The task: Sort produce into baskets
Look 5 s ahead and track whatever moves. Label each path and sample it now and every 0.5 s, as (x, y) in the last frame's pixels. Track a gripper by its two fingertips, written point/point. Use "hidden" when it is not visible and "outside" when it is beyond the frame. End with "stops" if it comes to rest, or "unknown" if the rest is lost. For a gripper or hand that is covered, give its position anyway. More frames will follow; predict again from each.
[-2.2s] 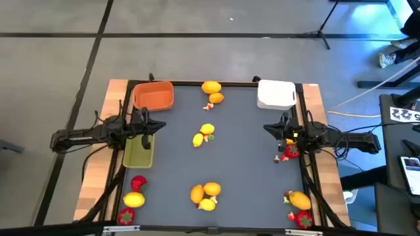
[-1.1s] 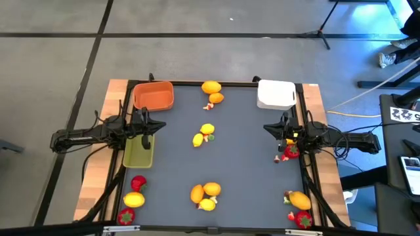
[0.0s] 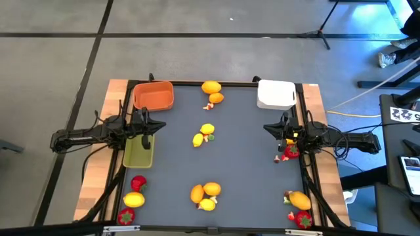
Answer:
robot's left gripper: (166, 124)/(166, 124) (166, 124)/(166, 124) (163, 116)/(163, 117) (162, 115)/(162, 115) (164, 117)/(164, 117) stops
robot's right gripper: (264, 127)/(264, 126) (264, 125)/(265, 124) (266, 118)/(267, 117) (252, 116)/(253, 115) (230, 111)/(230, 110) (216, 123)/(217, 121) (212, 130)/(213, 121) (210, 127)/(212, 117) (207, 123)/(209, 113) (212, 130)/(214, 121) (208, 134)/(210, 123)

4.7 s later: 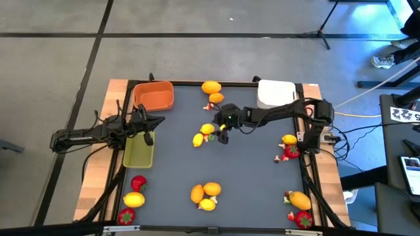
yellow lemon: (207, 129) (207, 129) (207, 128) (207, 128) (205, 127) (204, 127) (204, 127) (204, 127) (208, 124) (213, 121) (230, 105)
robot's right gripper: (210, 133)/(212, 123) (207, 133)/(209, 123) (205, 133)/(207, 123) (207, 132)/(208, 124) (209, 133)/(211, 123) (210, 127)/(210, 124) (214, 128)/(215, 123) (202, 130)/(204, 116) (204, 132)/(204, 122) (209, 128)/(210, 118) (229, 109)/(232, 99)

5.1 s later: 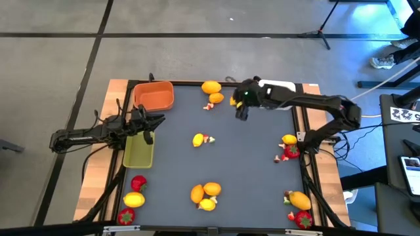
yellow lemon: (236, 100) (257, 88) (263, 87) (264, 88) (265, 90) hidden hidden hidden hidden (264, 92) (264, 92)
robot's left gripper: (164, 116)/(165, 119) (163, 113)/(164, 115) (162, 111)/(163, 113) (162, 111)/(163, 113) (162, 111)/(163, 113) (162, 110)/(163, 113) (161, 108)/(164, 114) (161, 108)/(164, 114) (165, 106)/(167, 112) (173, 109)/(176, 115) (174, 109)/(177, 114)
robot's right gripper: (234, 105)/(238, 95) (256, 91)/(263, 84) (265, 90)/(273, 86) (262, 93)/(270, 90) (260, 94)/(270, 90) (255, 92)/(265, 85) (236, 94)/(245, 84) (223, 100)/(229, 90) (216, 100)/(221, 90) (217, 105)/(220, 95) (219, 100)/(221, 95)

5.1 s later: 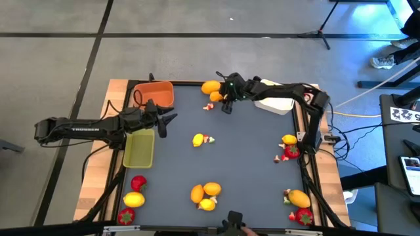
small orange fruit: (217, 96) (203, 115) (198, 119) (199, 118) (199, 117) (198, 117) (196, 116) (194, 116) (200, 112) (215, 103) (243, 83)
large orange mango: (211, 87) (213, 90) (217, 96) hidden hidden hidden hidden hidden hidden (221, 111) (221, 111)
robot's left gripper: (175, 109)/(177, 114) (178, 110)/(181, 116) (182, 110)/(184, 117) (182, 105)/(184, 112) (183, 108)/(184, 111) (184, 105)/(188, 116) (189, 112)/(192, 123) (191, 112)/(192, 120) (191, 112)/(192, 120) (189, 106)/(192, 116) (188, 104)/(192, 113)
robot's right gripper: (219, 101)/(221, 96) (206, 118)/(207, 112) (201, 123)/(202, 117) (202, 121)/(203, 115) (202, 121)/(203, 115) (200, 120)/(201, 113) (197, 121)/(197, 114) (196, 121)/(197, 115) (198, 120)/(199, 113) (219, 107)/(221, 100) (245, 89)/(249, 83)

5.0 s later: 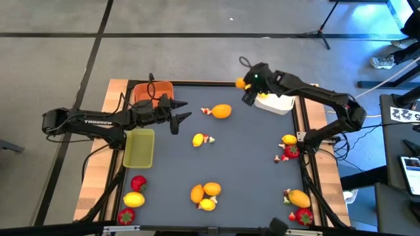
small orange fruit: (243, 83) (259, 76) (263, 81) (266, 87) (265, 89) (264, 92) (264, 100) (264, 100) hidden hidden hidden
robot's right gripper: (245, 89)/(249, 83) (260, 82)/(265, 78) (265, 84)/(270, 80) (269, 92)/(274, 89) (266, 98)/(271, 95) (264, 101)/(271, 96) (252, 94)/(259, 88) (231, 99)/(236, 90) (230, 105)/(234, 96) (225, 108)/(229, 98) (222, 114)/(225, 103)

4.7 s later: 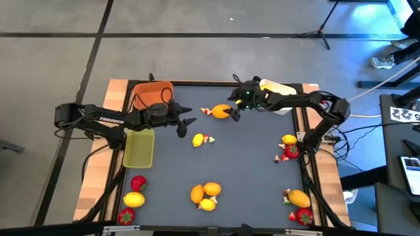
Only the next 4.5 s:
large orange mango: (221, 111) (221, 111) (221, 112) (220, 112) (219, 112) (220, 112) (238, 98) (265, 87) (275, 91) hidden
robot's right gripper: (223, 111)/(227, 100) (221, 116)/(224, 105) (221, 116)/(224, 105) (220, 117)/(224, 105) (218, 119)/(221, 108) (220, 116)/(223, 107) (236, 104)/(243, 94) (262, 92)/(273, 85) (272, 95)/(283, 91) (273, 99)/(285, 95)

